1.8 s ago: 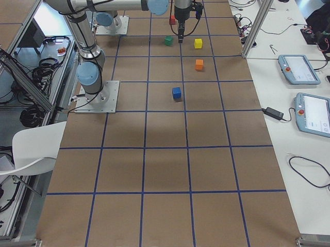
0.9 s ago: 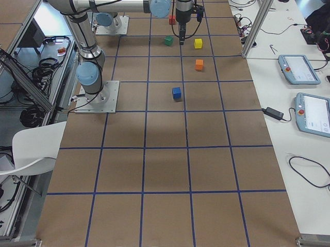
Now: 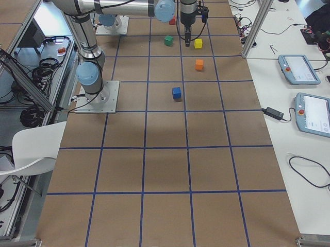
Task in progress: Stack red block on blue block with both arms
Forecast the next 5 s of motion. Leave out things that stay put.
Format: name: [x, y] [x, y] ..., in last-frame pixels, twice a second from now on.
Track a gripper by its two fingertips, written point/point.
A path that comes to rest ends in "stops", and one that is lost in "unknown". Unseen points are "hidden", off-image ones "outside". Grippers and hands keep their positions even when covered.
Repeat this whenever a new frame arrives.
red block: [173, 20] [173, 20] [173, 20] [173, 20] [173, 20] hidden hidden [177, 34] [174, 47] [174, 54] [174, 54]
robot's left gripper: outside outside/[181, 2] [179, 6]/[178, 11] [174, 13]/[173, 18] [173, 15]/[171, 20] [174, 17]/[173, 20] [179, 17]/[178, 21] [178, 32]/[178, 36] [174, 44]/[174, 48] [174, 49]/[174, 54] [179, 40]/[179, 47]
robot's right gripper: [188, 35]/[188, 46] [190, 37]/[190, 48] [190, 37]/[190, 47] [190, 36]/[190, 47] [190, 36]/[190, 47] [188, 39]/[188, 49] [183, 38]/[183, 48] [180, 36]/[180, 47] [177, 36]/[176, 47] [177, 37]/[176, 48] [178, 39]/[177, 50]

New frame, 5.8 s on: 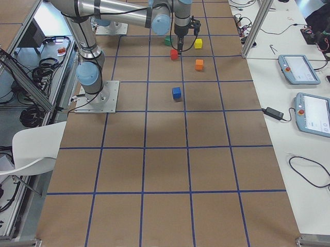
red block: [174, 54] [174, 54] [174, 54] [174, 54] [174, 54] [174, 54] [174, 54] [175, 54] [178, 54] [181, 53] [181, 59]
robot's left gripper: outside/[178, 5] outside stops
robot's right gripper: [180, 42]/[180, 53] [178, 39]/[178, 50] [179, 41]/[180, 51] [178, 45]/[178, 54] [176, 47]/[176, 55] [173, 49]/[173, 58] [173, 49]/[173, 58] [174, 50]/[174, 58] [174, 52]/[175, 57] [179, 48]/[179, 53] [184, 54]/[184, 60]

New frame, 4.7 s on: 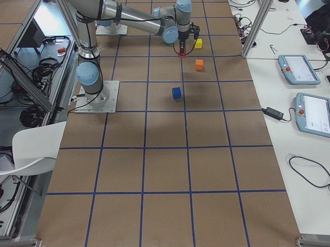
red block: [182, 53] [181, 64] [180, 74] [178, 84] [177, 86] stops
robot's right gripper: [183, 49]/[182, 55] [185, 61]/[185, 67] [182, 76]/[183, 82] [179, 81]/[180, 87] [178, 82]/[179, 89] [177, 84]/[179, 90] [177, 84]/[178, 91] [177, 84]/[179, 91] [177, 82]/[179, 91] [179, 72]/[180, 84] [183, 47]/[183, 58]

